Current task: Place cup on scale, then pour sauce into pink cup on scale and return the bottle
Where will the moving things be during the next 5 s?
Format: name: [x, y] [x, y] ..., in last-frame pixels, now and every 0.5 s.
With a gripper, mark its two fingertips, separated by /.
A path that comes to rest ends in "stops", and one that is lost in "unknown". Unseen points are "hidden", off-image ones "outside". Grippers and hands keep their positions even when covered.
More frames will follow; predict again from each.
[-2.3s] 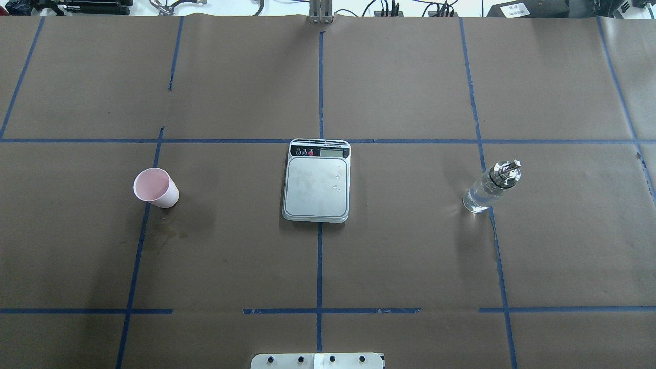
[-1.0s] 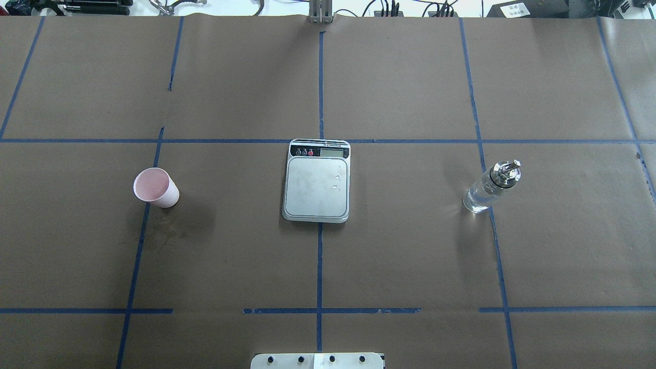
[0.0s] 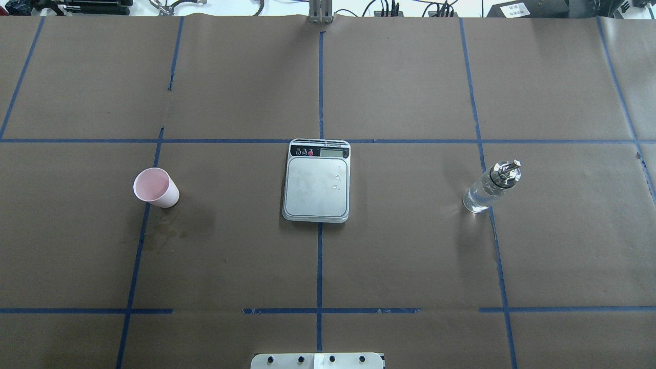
pink cup: [157, 188] [157, 188] [157, 188] [157, 188] [157, 188] [157, 188] [157, 188] [157, 188] [158, 188] [159, 188] [183, 177]
robot's left gripper: outside outside/[34, 114] [59, 160]/[102, 154] [94, 185]/[136, 176] [108, 185]/[149, 177] [111, 187]/[151, 178] [113, 187]/[152, 179] [119, 194]/[157, 187] [132, 195]/[151, 191] [143, 192]/[144, 192] [156, 183]/[157, 183]

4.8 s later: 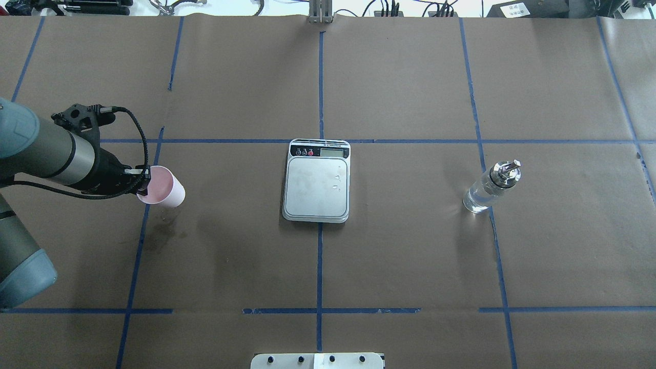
pink cup: [161, 187] [216, 163] [275, 158] [305, 166] [314, 174] stops
robot's left gripper: [145, 190]/[146, 190] [194, 168]/[195, 167] [259, 162]/[260, 162] [291, 174]/[292, 173] [296, 182]/[298, 182] [299, 183]/[301, 182] [286, 186]/[317, 169] [260, 182]/[299, 163] [232, 168]/[275, 150] [202, 156]/[246, 141] [155, 161]/[201, 155]
robot's right gripper: outside outside outside outside [652, 126]/outside [645, 128]/outside [635, 131]/outside [573, 153]/[619, 164] [519, 192]/[567, 200] [491, 228]/[539, 232] [487, 220]/[529, 222]

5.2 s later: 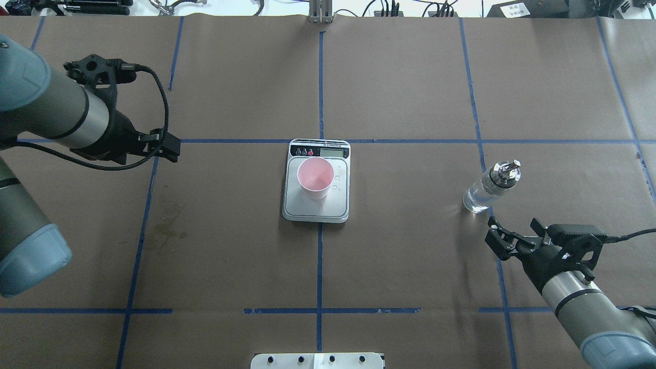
clear glass bottle with metal spout: [491, 188] [491, 188] [491, 188] [491, 188] [491, 188] [491, 188] [491, 188] [491, 188] [491, 187] [489, 181] [495, 161]
robot's left gripper: [130, 159]/[177, 157] [97, 151]/[144, 154] [96, 150]/[143, 153] [97, 150]/[145, 153] [99, 149]/[147, 152] [99, 149]/[147, 152] [99, 149]/[147, 151] [99, 149]/[147, 151] [101, 149]/[149, 150] [101, 147]/[150, 148] [98, 144]/[147, 145]
robot's right gripper: [490, 219]/[530, 220] [495, 215]/[532, 214] [474, 214]/[512, 211] [469, 210]/[507, 207] [473, 201]/[511, 197] [470, 194]/[508, 192] [471, 186]/[509, 184] [464, 183]/[503, 181] [465, 181]/[503, 179] [470, 172]/[496, 170] [471, 154]/[499, 152]

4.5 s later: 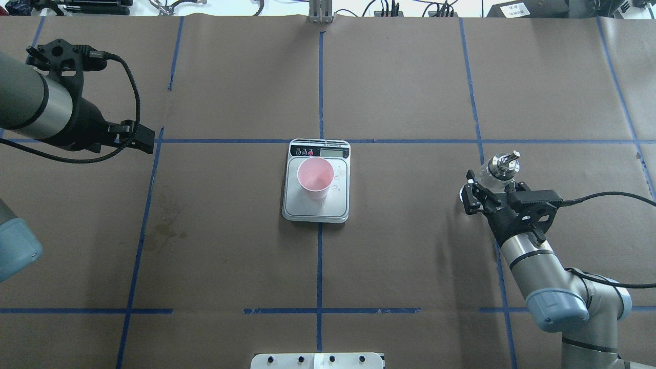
clear glass bottle with metal spout: [489, 180] [495, 160] [499, 147] [501, 139] [483, 130] [459, 123] [428, 128] [402, 135] [396, 143] [390, 148] [390, 144]
robot's left gripper: [101, 147]/[150, 148] [98, 144]/[147, 145] [82, 140]/[131, 143] [50, 127]/[100, 134] outside/[25, 120] outside outside outside outside stops
robot's right gripper: [470, 171]/[497, 169] [471, 154]/[499, 151] [477, 141]/[508, 136] [485, 134]/[517, 123] [467, 125]/[498, 111] [447, 121]/[477, 105] [417, 124]/[443, 108] [395, 133]/[418, 118] [388, 143]/[409, 128] [382, 143]/[399, 127] [381, 139]/[393, 123]

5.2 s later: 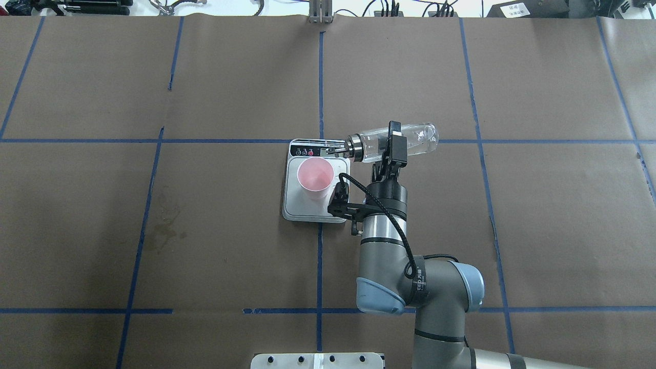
robot's right gripper: [385, 138]/[394, 122] [390, 136]/[394, 120] [391, 135]/[394, 119] [390, 135]/[393, 119] [389, 134]/[392, 118] [388, 133]/[391, 117] [386, 133]/[392, 116] [382, 137]/[390, 121] [380, 138]/[389, 122] [373, 137]/[392, 121] [366, 140]/[392, 125]

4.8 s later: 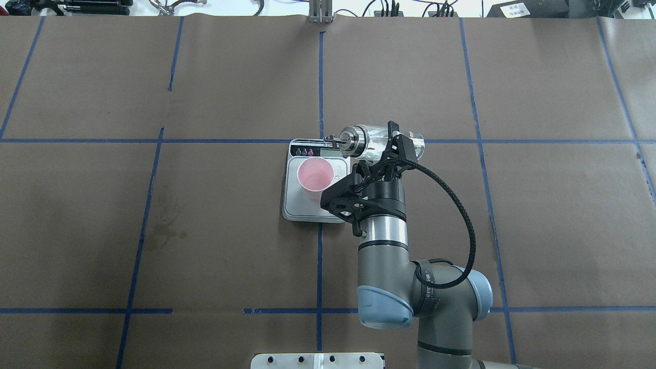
clear glass bottle with metal spout: [378, 144] [383, 146] [423, 152] [455, 156] [488, 160] [507, 163] [509, 164] [507, 168] [506, 172] stops
robot's right gripper: [369, 138]/[392, 123] [372, 144]/[402, 131] [407, 151]/[439, 146] [436, 146]/[467, 147] [465, 153]/[495, 157] [487, 153]/[516, 157] [488, 154]/[517, 157] [485, 159]/[514, 163] [486, 165]/[514, 168] stops

